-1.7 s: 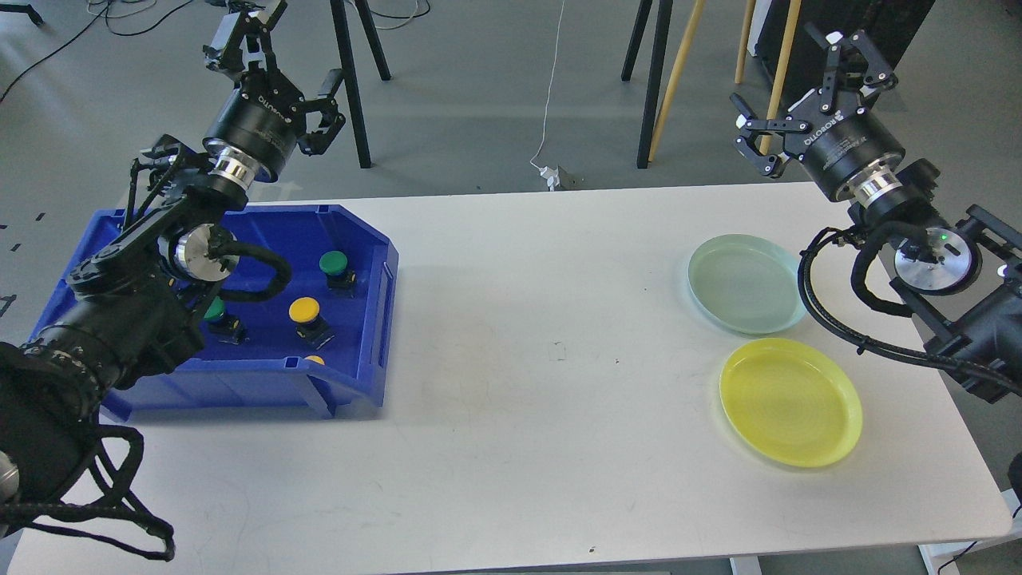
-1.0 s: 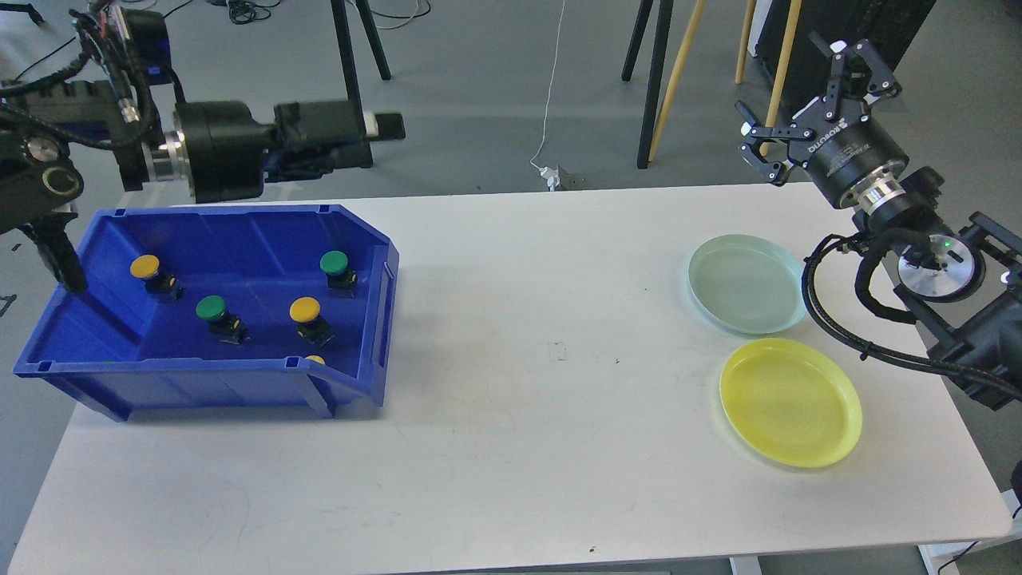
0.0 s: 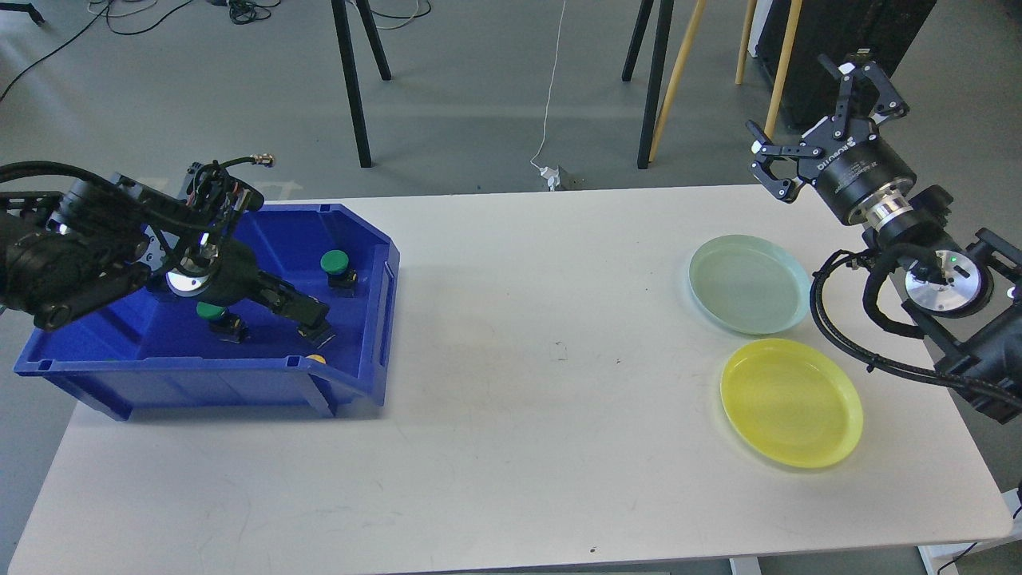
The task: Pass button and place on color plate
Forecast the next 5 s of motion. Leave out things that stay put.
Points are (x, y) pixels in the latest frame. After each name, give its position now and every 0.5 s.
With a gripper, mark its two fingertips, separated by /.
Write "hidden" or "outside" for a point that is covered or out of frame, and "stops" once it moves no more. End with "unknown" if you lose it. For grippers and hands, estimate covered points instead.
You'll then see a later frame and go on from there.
yellow push button: (310, 321) (312, 321) (313, 321) (312, 316) (380, 261) (533, 191) (585, 163) (581, 161) (577, 160) (583, 165) (699, 224)
robot's left gripper: (312, 311)/(266, 285) (315, 319)/(268, 295) (312, 321)/(282, 306) (300, 310)/(297, 309) (287, 247)/(284, 246) (526, 158)/(524, 161) (561, 165)/(560, 169) (557, 163)/(556, 167) (554, 161)/(553, 166) (548, 146)/(540, 182) (526, 127)/(520, 184)
robot's right gripper: (821, 60)/(754, 119) (817, 68)/(751, 127) (817, 76)/(752, 135) (818, 84)/(753, 141) (837, 79)/(770, 136) (874, 74)/(804, 138) (705, 122)/(671, 186) (629, 129)/(599, 191) (600, 138)/(585, 171) (589, 152)/(589, 153) (669, 179)/(669, 179)

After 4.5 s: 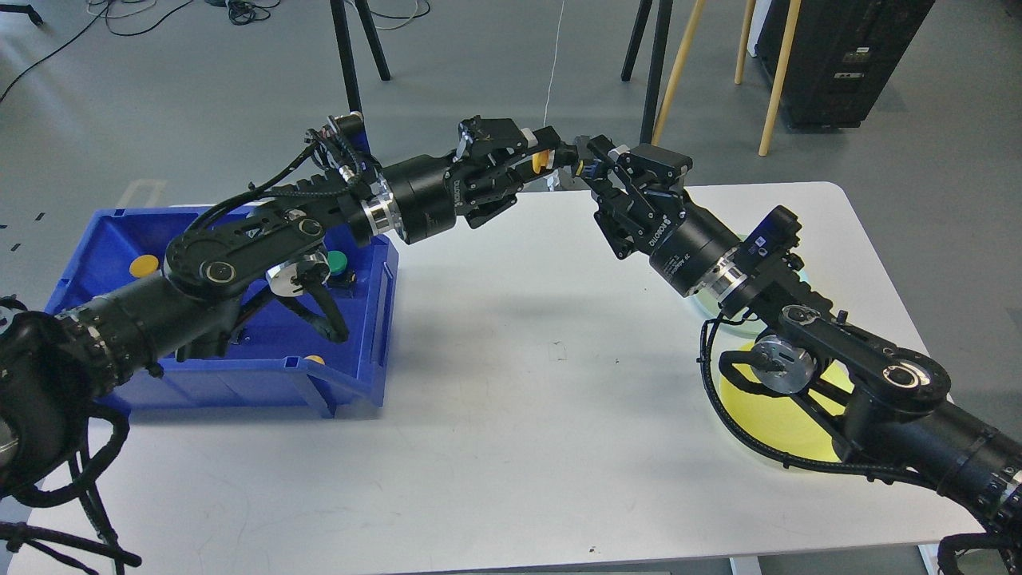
yellow push button: (572, 160) (687, 218) (792, 341) (822, 396) stops
green push button: (220, 319) (220, 319) (220, 319) (220, 319) (220, 319) (220, 319) (220, 319) (225, 314) (281, 248) (421, 201) (560, 156)
robot's left gripper: (549, 151)/(544, 175) (531, 128)/(525, 185) (395, 179)/(364, 204) (274, 264)/(222, 249) (255, 293)/(202, 277) (231, 316)/(175, 299) (223, 317)/(183, 305) (201, 311)/(200, 311) (260, 210)/(259, 210) (494, 110)/(494, 111) (533, 158)/(532, 159)
robot's right gripper: (588, 152)/(588, 153) (651, 169)/(650, 170) (838, 378)/(836, 379) (863, 375)/(799, 412) (898, 277)/(820, 314) (872, 223)/(791, 263) (843, 217)/(765, 259) (844, 222)/(766, 264) (845, 217)/(768, 262) (708, 177)/(663, 251) (670, 153)/(623, 219)

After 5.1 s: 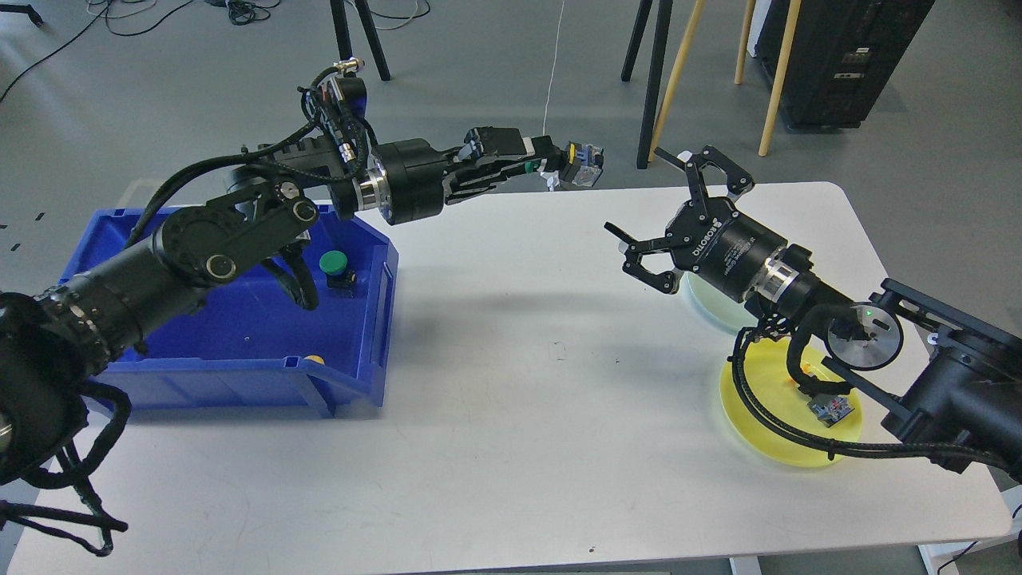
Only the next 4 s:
green push button: (565, 163) (569, 166) (573, 166) (573, 166) (573, 166) (572, 165) (644, 207) (718, 250) (771, 280)
robot's left gripper: (537, 162)/(536, 163) (539, 167)/(539, 168) (544, 167)/(544, 168) (545, 167)/(544, 168) (547, 166)/(545, 167) (553, 157)/(531, 179) (552, 150)/(526, 178) (526, 135)/(505, 170) (489, 90)/(485, 142)
robot's right gripper: (657, 152)/(611, 220) (634, 141)/(590, 211) (603, 132)/(562, 196) (590, 139)/(561, 184) (573, 154)/(564, 167) (564, 156)/(563, 157) (562, 160)/(561, 160) (719, 191)/(719, 192) (795, 261)/(748, 301)

